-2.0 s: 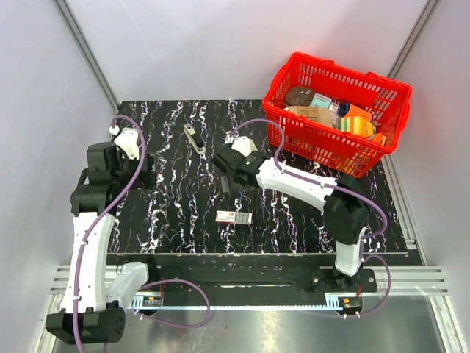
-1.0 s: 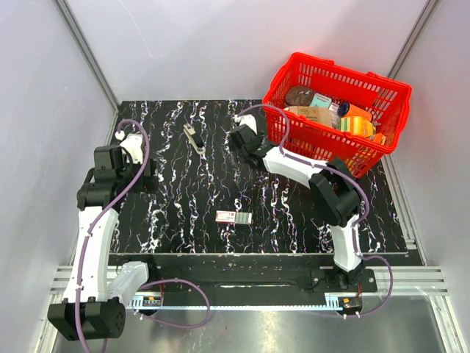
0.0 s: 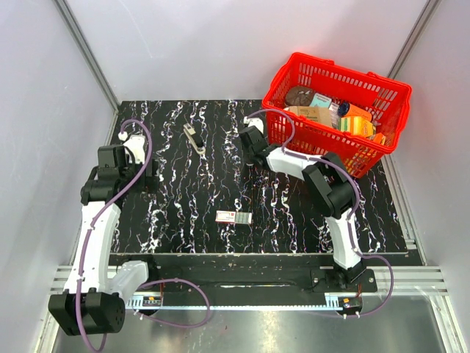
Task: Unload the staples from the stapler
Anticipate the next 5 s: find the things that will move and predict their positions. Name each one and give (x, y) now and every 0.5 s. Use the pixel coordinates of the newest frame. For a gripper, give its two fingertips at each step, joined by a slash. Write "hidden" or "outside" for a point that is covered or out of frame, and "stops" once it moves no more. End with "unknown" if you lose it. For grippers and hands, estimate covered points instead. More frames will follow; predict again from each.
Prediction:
beige stapler: (250, 152) (201, 180) (175, 185) (167, 182) (165, 184) (164, 187) (166, 195) (176, 200) (169, 194) (167, 196) (166, 199)
robot's left gripper: (131, 180)/(158, 183) (135, 183)/(161, 188) (140, 191)/(162, 202) (150, 193)/(167, 203) (154, 197)/(161, 201) (155, 203)/(156, 204) (142, 199)/(142, 199) (150, 210)/(154, 213) (151, 204)/(163, 217) (154, 208)/(157, 212) (154, 209)/(156, 211)
robot's right gripper: (246, 157)/(253, 156) (198, 188)/(205, 186) (173, 190)/(180, 190) (163, 186)/(169, 187) (161, 190)/(167, 192) (160, 198)/(165, 199) (165, 210)/(171, 210) (174, 212)/(180, 212) (163, 206)/(169, 207) (160, 210)/(165, 211) (160, 214)/(165, 215)

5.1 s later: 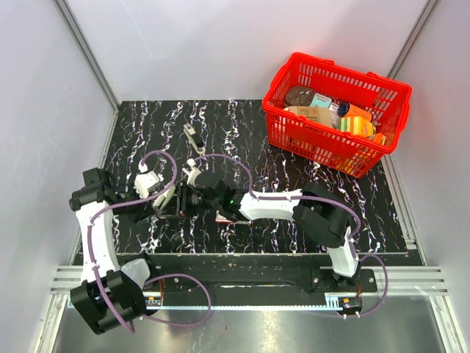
beige stapler: (166, 200) (169, 199) (170, 196) (169, 193) (162, 185) (164, 194) (166, 204) (164, 208) stops
robot's left gripper: (154, 209)/(156, 211) (145, 203)/(147, 204) (141, 196)/(143, 198) (143, 193)/(144, 194) (156, 198)/(163, 209) (144, 176)/(161, 189) (128, 174)/(149, 178) (128, 178)/(149, 180) (125, 175)/(147, 177) (128, 179)/(148, 180) (129, 181)/(149, 183)
robot's right gripper: (160, 215)/(165, 215) (173, 217)/(177, 217) (182, 213)/(187, 212) (183, 213)/(188, 211) (167, 197)/(171, 196) (173, 196)/(178, 195) (175, 208)/(181, 206) (165, 218)/(178, 210) (185, 168)/(203, 161) (194, 144)/(211, 137) (191, 147)/(205, 140)

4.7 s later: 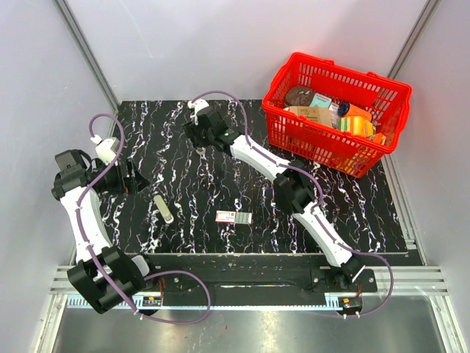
black and grey stapler: (195, 139) (195, 139) (195, 139) (200, 145) (205, 176) (205, 186) (204, 188) (204, 188) (211, 188) (206, 183) (200, 179)
robot's left gripper: (129, 181)/(149, 182) (129, 182)/(150, 184) (130, 184)/(150, 186) (131, 183)/(152, 187) (151, 185)/(170, 194) (153, 189)/(172, 199) (152, 189)/(172, 199) (154, 190)/(173, 202) (166, 187)/(184, 196) (184, 188)/(199, 197) (190, 190)/(203, 196)
robot's right gripper: (190, 143)/(206, 136) (192, 147)/(203, 142) (192, 143)/(199, 140) (200, 148)/(206, 146) (208, 179)/(214, 176) (204, 189)/(212, 186) (198, 188)/(209, 184) (202, 191)/(210, 187) (209, 189)/(215, 188) (207, 181)/(214, 181) (202, 177)/(208, 179)

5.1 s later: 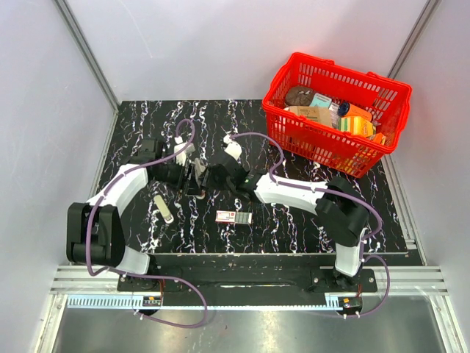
black and grey stapler: (199, 179) (203, 174) (205, 174) (206, 171) (213, 172) (216, 171) (219, 166) (222, 157) (236, 166) stops
robot's left gripper: (193, 189)/(202, 193) (196, 190)/(196, 190) (191, 189)/(191, 189) (184, 178)/(184, 178) (183, 173)/(183, 174) (185, 177)/(185, 177) (209, 184)/(209, 184) (200, 178)/(208, 187) (163, 173)/(176, 180) (151, 183)/(168, 191) (139, 182)/(163, 190)
robot's right gripper: (200, 178)/(207, 180) (201, 183)/(207, 184) (206, 190)/(212, 191) (214, 190)/(219, 190) (226, 194)/(231, 193) (226, 196)/(232, 194) (222, 183)/(227, 182) (227, 164)/(233, 164) (235, 161)/(241, 160) (236, 166)/(242, 165) (232, 167)/(248, 164)

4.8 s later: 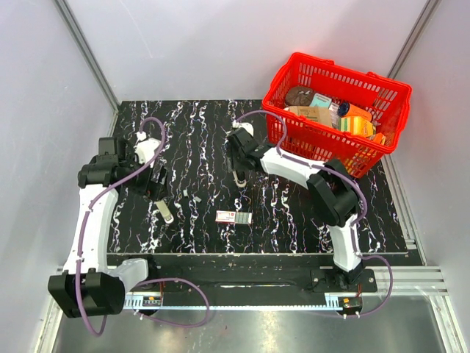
robot's left gripper: (146, 184)/(167, 193) (124, 177)/(151, 183) (121, 180)/(148, 185) (122, 182)/(149, 187) (122, 185)/(149, 189) (122, 185)/(149, 190) (121, 186)/(148, 191) (119, 187)/(147, 193) (120, 189)/(147, 196) stops
robot's right gripper: (232, 167)/(246, 165) (191, 170)/(209, 165) (184, 193)/(198, 187) (181, 193)/(194, 188) (181, 194)/(187, 192) (184, 195)/(186, 194) (190, 191)/(191, 191) (206, 186)/(207, 186) (239, 209)/(241, 209) (243, 217)/(244, 217) (240, 219)/(242, 219)

